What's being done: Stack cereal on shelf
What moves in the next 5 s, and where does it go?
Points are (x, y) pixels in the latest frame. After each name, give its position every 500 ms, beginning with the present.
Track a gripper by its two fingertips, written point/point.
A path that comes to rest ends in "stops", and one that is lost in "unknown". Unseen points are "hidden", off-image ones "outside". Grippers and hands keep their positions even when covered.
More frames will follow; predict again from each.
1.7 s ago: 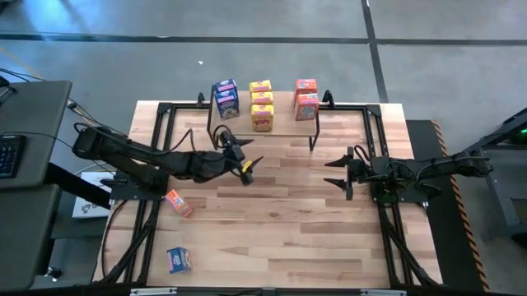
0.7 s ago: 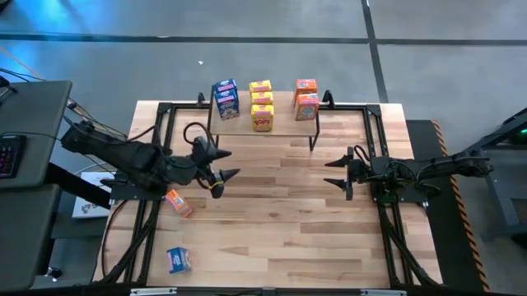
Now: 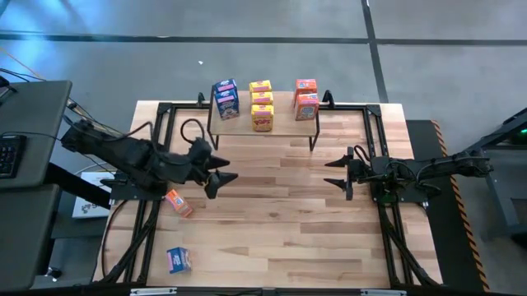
robot's left gripper: (230, 163)/(238, 175) (227, 158)/(235, 170) (208, 175)/(214, 193) (195, 182)/(195, 202) (182, 191)/(179, 210) (174, 192)/(170, 210) (176, 189)/(171, 207) (178, 192)/(172, 210) (179, 194)/(173, 211) (178, 194)/(171, 211) (178, 190)/(172, 207)

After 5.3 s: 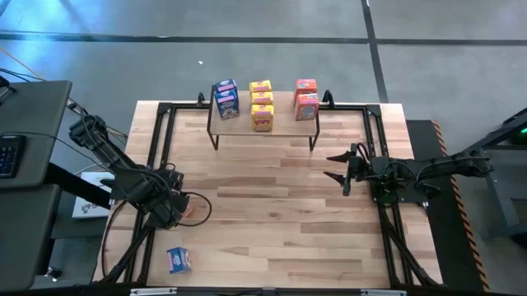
orange cereal box: (179, 203) (179, 203) (179, 203) (179, 203) (179, 203) (186, 203) (203, 204) (220, 205) (236, 202) (246, 195) (252, 189)
robot's left gripper: (181, 192)/(175, 208) (181, 191)/(175, 208) (183, 194)/(177, 211) (180, 195)/(174, 211) (181, 198)/(177, 211) (185, 205)/(182, 214) (195, 207)/(194, 215) (213, 204)/(212, 212) (232, 195)/(231, 204) (239, 189)/(239, 197) (245, 183)/(244, 191)
robot's right gripper: (323, 172)/(326, 159) (323, 172)/(326, 159) (323, 172)/(326, 159) (323, 172)/(326, 160) (323, 172)/(326, 160) (323, 173)/(326, 160) (323, 173)/(326, 162) (323, 172)/(325, 161) (323, 176)/(324, 164) (328, 181)/(325, 168) (340, 172)/(336, 157)

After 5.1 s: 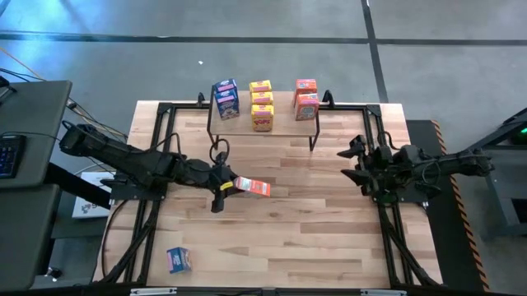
orange cereal box: (253, 187) (259, 183) (268, 182) (278, 180) (282, 178) (284, 177) (284, 177) (284, 177) (284, 177) (285, 175) (288, 168)
robot's left gripper: (245, 182)/(245, 190) (251, 177)/(250, 186) (263, 176)/(263, 185) (275, 174)/(275, 182) (277, 172)/(277, 181) (280, 172)/(280, 180) (280, 172)/(280, 181) (280, 172)/(281, 181) (281, 171)/(282, 184) (281, 168)/(282, 183) (270, 162)/(272, 178)
robot's right gripper: (340, 170)/(337, 155) (319, 164)/(319, 149) (301, 171)/(302, 155) (290, 181)/(290, 166) (286, 183)/(285, 168) (285, 184)/(285, 170) (285, 182)/(285, 173) (285, 182)/(285, 173) (285, 182)/(285, 173) (285, 181)/(285, 172) (293, 175)/(293, 166)

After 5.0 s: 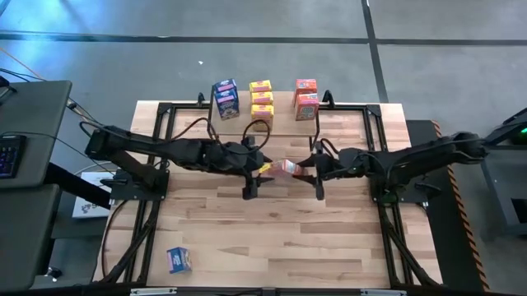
orange cereal box: (287, 169) (304, 149) (318, 142) (320, 138) (315, 134) (307, 130) (301, 128) (298, 125) stops
robot's left gripper: (272, 162)/(273, 178) (259, 160)/(261, 176) (254, 159)/(257, 174) (250, 158)/(254, 173) (250, 155)/(253, 170) (247, 145)/(252, 159) (246, 138)/(252, 151) stops
robot's right gripper: (292, 176)/(292, 167) (311, 155)/(313, 146) (323, 148)/(325, 139) (325, 148)/(327, 139) (320, 140)/(322, 131) (313, 136)/(314, 127) (307, 132)/(308, 124) (304, 129)/(305, 121) stops

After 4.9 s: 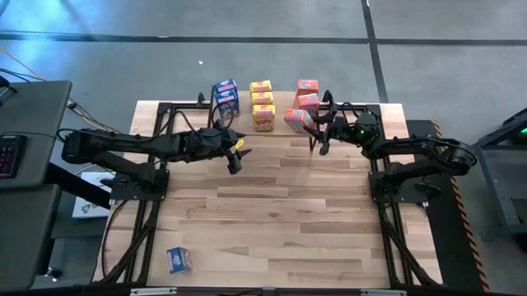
robot's right gripper: (303, 127)/(305, 119) (303, 126)/(305, 118) (303, 126)/(306, 117) (306, 126)/(309, 117) (306, 125)/(311, 114) (309, 124)/(315, 114) (310, 125)/(317, 114) (318, 123)/(325, 113) (325, 134)/(329, 122) (331, 148)/(334, 136) (331, 162)/(332, 150)

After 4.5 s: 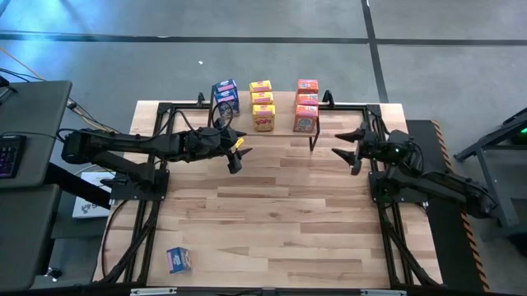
robot's left gripper: (247, 134)/(252, 148) (246, 135)/(252, 148) (246, 138)/(252, 151) (248, 144)/(253, 159) (229, 154)/(236, 167) (226, 165)/(232, 178) (214, 175)/(221, 186) (208, 180)/(215, 192) (208, 180)/(215, 192) (203, 190)/(210, 201) (197, 206)/(208, 213)
robot's right gripper: (331, 148)/(334, 136) (331, 162)/(332, 150) (328, 161)/(331, 149) (328, 166)/(330, 154) (328, 167)/(331, 155) (328, 175)/(329, 163) (327, 179)/(327, 166) (327, 173)/(328, 160) (330, 171)/(332, 157) stops

